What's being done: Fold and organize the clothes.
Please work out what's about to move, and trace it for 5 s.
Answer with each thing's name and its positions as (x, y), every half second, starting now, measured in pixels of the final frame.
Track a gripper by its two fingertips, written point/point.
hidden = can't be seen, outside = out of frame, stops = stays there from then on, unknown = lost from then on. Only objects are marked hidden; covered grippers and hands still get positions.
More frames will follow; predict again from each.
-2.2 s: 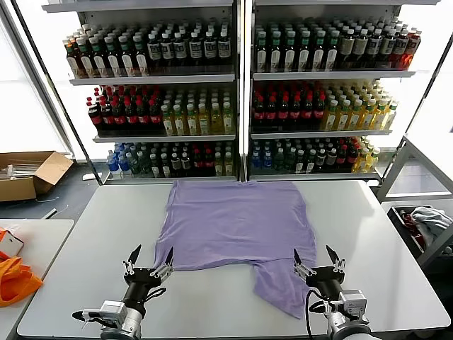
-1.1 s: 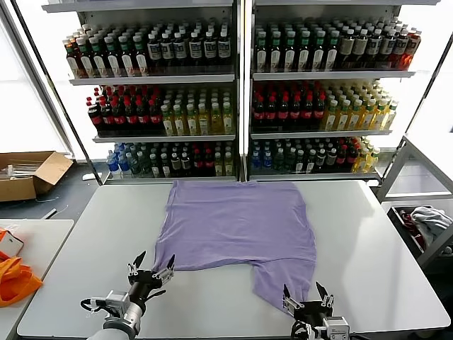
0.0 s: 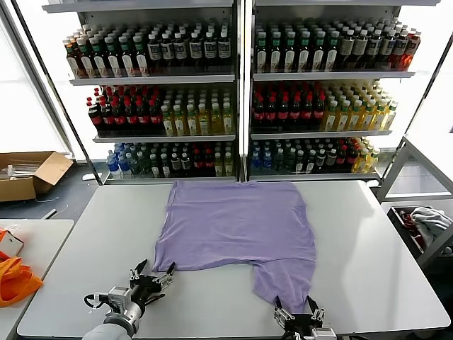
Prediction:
purple T-shirt: (242, 231) (242, 230) (241, 229) (239, 222) (236, 214) stops
robot's left gripper: (148, 262)/(173, 265) (159, 264)/(170, 265) (165, 262)/(166, 262) (166, 241)/(167, 241) (170, 222)/(171, 222) (173, 218)/(174, 218) (163, 218)/(176, 219) (155, 225)/(179, 228) (156, 226)/(180, 229) (155, 227)/(179, 230) (161, 231)/(174, 233)
robot's right gripper: (303, 302)/(282, 302) (293, 300)/(289, 300) (299, 275)/(297, 275) (301, 235)/(298, 235) (295, 215)/(293, 215) (296, 211)/(291, 211) (305, 210)/(284, 208) (324, 228)/(297, 225) (325, 234)/(298, 232) (321, 241)/(299, 240) (311, 244)/(304, 244)

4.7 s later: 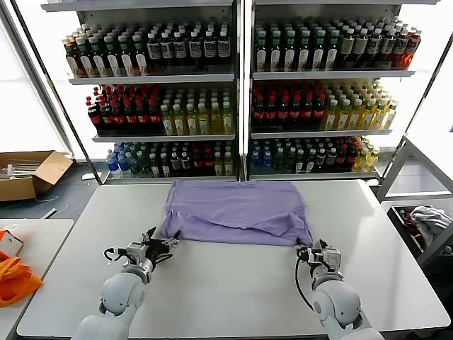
purple T-shirt: (236, 212) (236, 214) (237, 228) (237, 242) (236, 258) stops
robot's left gripper: (156, 228)/(177, 231) (163, 233)/(171, 234) (163, 236)/(164, 236) (156, 259)/(157, 259) (151, 294)/(153, 295) (148, 289)/(157, 290) (137, 271)/(164, 275) (136, 260)/(166, 265) (136, 253)/(165, 258) (147, 238)/(173, 244) (155, 219)/(178, 225)
robot's right gripper: (317, 243)/(301, 242) (308, 246)/(306, 246) (308, 246)/(306, 246) (317, 273)/(315, 273) (320, 297)/(317, 297) (329, 299)/(310, 300) (334, 279)/(303, 281) (337, 269)/(306, 272) (326, 247)/(297, 249) (306, 202)/(280, 201) (289, 181)/(266, 180)

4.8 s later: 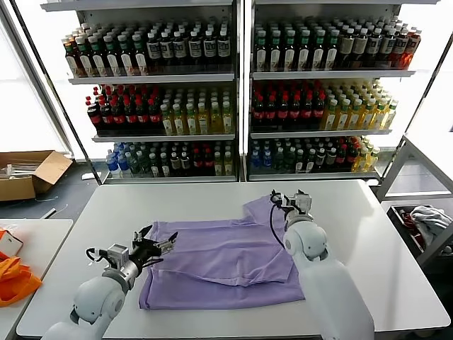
purple T-shirt: (236, 260) (236, 260) (235, 260) (234, 259) (234, 259) (234, 260) (233, 257) (233, 264) (232, 270) (232, 274) (232, 275)
robot's left gripper: (152, 226)/(176, 232) (151, 213)/(174, 218) (149, 215)/(171, 219) (149, 221)/(167, 225) (158, 227)/(163, 228) (163, 225)/(164, 226) (158, 215)/(159, 216) (156, 229)/(157, 229) (160, 250)/(161, 251) (159, 260)/(160, 260) (154, 262)/(155, 262)
robot's right gripper: (293, 183)/(269, 182) (286, 185)/(263, 184) (284, 193)/(262, 192) (283, 200)/(262, 200) (279, 204)/(271, 204) (278, 200)/(277, 200) (282, 188)/(281, 188) (290, 211)/(288, 211) (298, 239)/(296, 239) (302, 250)/(300, 250) (302, 255)/(300, 255)

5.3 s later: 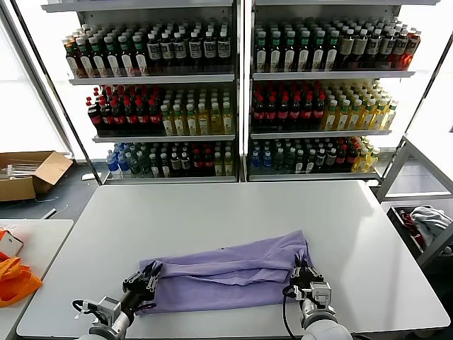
purple T-shirt: (231, 276) (231, 276) (231, 276) (231, 276) (230, 276) (208, 274) (158, 269) (120, 264) (131, 265) (136, 266) (137, 267)
robot's left gripper: (154, 262)/(160, 264) (142, 247)/(166, 253) (129, 262)/(158, 263) (133, 274)/(160, 273) (146, 275)/(156, 275) (124, 262)/(126, 262) (25, 225)/(28, 226) (89, 232)/(91, 232) (146, 240)/(148, 240) (166, 245)/(168, 246) (180, 247)/(197, 248)
robot's right gripper: (304, 258)/(295, 258) (327, 238)/(299, 238) (334, 230)/(301, 230) (328, 227)/(297, 227) (330, 223)/(299, 223) (331, 218)/(299, 218) (328, 216)/(296, 216) (333, 223)/(299, 222) (334, 238)/(301, 236) (331, 244)/(298, 242) (328, 243)/(296, 242)

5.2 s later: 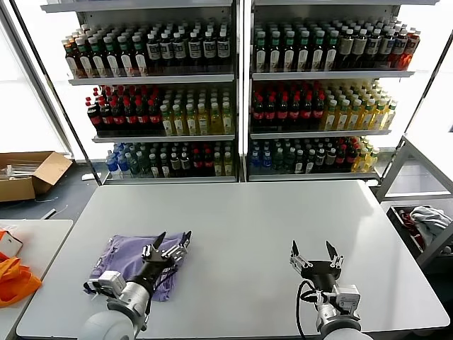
purple T-shirt: (137, 267) (138, 267) (138, 267) (138, 267) (142, 266) (130, 263) (64, 247) (99, 237) (173, 242) (202, 248) (209, 253)
robot's left gripper: (166, 234)/(188, 233) (99, 234)/(129, 234) (93, 247)/(121, 247) (95, 255)/(121, 254) (112, 259)/(122, 258) (103, 254)/(105, 254) (35, 229)/(37, 229) (97, 216)/(99, 217) (195, 233)/(197, 234) (223, 221)/(238, 223) (186, 213)/(213, 216)
robot's right gripper: (327, 243)/(294, 242) (321, 241)/(290, 240) (323, 243)/(292, 242) (322, 245)/(290, 244) (322, 242)/(290, 241) (322, 239)/(291, 238) (320, 239)/(289, 238) (331, 245)/(299, 243) (332, 254)/(299, 252) (325, 258)/(292, 256) (291, 252)/(266, 248)

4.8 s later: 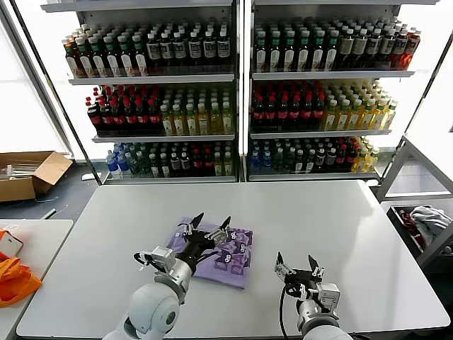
purple T-shirt: (209, 254) (208, 253) (208, 253) (215, 252) (248, 244) stops
robot's left gripper: (206, 215)/(229, 218) (160, 216)/(188, 218) (139, 227)/(168, 228) (133, 233)/(162, 233) (135, 235)/(164, 234) (132, 236)/(163, 235) (122, 241)/(153, 238) (118, 248)/(150, 244) (119, 250)/(151, 247) (116, 237)/(149, 234) (123, 230)/(156, 229)
robot's right gripper: (308, 257)/(279, 253) (270, 250)/(250, 246) (251, 253)/(243, 252) (255, 251)/(253, 251) (288, 232)/(282, 233) (286, 207)/(265, 214) (252, 203)/(230, 219) (242, 213)/(222, 228) (240, 217)/(219, 232) (280, 198)/(254, 208) (341, 213)/(310, 217)

